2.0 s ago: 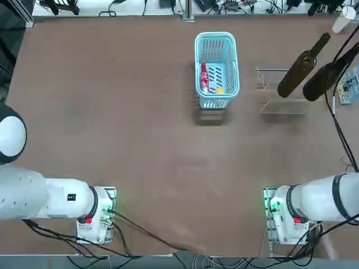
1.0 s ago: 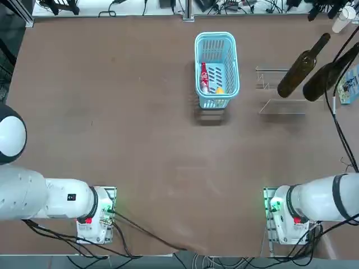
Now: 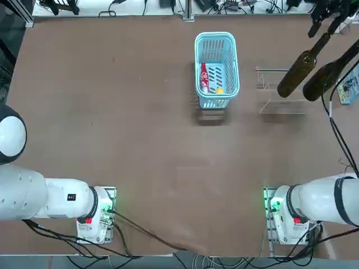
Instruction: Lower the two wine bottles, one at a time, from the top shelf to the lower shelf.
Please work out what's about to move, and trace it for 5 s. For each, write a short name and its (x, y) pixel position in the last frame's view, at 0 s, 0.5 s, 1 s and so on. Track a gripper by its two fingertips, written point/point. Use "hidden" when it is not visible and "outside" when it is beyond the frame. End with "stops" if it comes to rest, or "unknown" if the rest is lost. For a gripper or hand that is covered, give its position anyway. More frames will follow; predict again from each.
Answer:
slim olive wine bottle: (301, 68) (301, 68) (301, 68) (301, 68) (301, 68) (301, 67) (299, 59) (295, 41) (292, 33) (286, 37) (283, 46)
right gripper: (311, 36)/(330, 34) (313, 45)/(331, 42) (314, 46)/(331, 44) (314, 45)/(329, 44) (314, 45)/(328, 44) (315, 45)/(326, 44) (313, 37)/(323, 36) (308, 18)/(318, 16) (303, 9)/(313, 8) (297, 15)/(305, 14) (293, 24)/(301, 23)

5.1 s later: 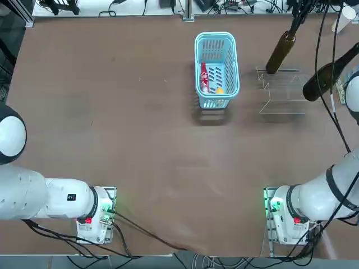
right gripper: (292, 26)/(300, 25) (291, 29)/(299, 28) (290, 31)/(299, 29) (292, 27)/(307, 19) (302, 20)/(318, 12) (319, 30)/(335, 25) (335, 39)/(351, 38) (343, 50)/(358, 51) (343, 54)/(358, 55) stops

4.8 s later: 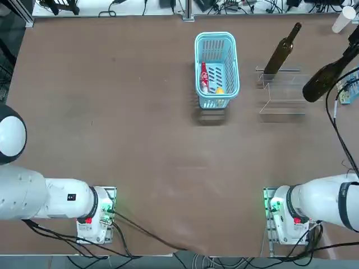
wide dark wine bottle: (327, 77) (327, 77) (327, 77) (328, 77) (328, 73) (329, 57) (320, 50) (315, 42) (313, 44) (311, 48) (309, 52)
right gripper: (344, 55)/(358, 57) (345, 55)/(357, 56) (346, 54)/(357, 55) (350, 48)/(358, 54) (350, 43)/(358, 49) (351, 26)/(358, 31) (342, 19)/(350, 23) (335, 12)/(342, 16) (331, 14)/(339, 17) (328, 17)/(336, 21) (326, 22)/(333, 26)

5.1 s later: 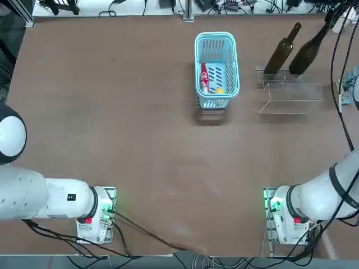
right gripper: (325, 23)/(332, 27) (324, 25)/(331, 29) (323, 27)/(330, 30) (322, 27)/(332, 27) (322, 29)/(335, 20) (317, 12)/(328, 12) (319, 11)/(327, 10) (317, 11)/(334, 7) (316, 13)/(338, 10) (314, 15)/(335, 12) (313, 13)/(334, 10)

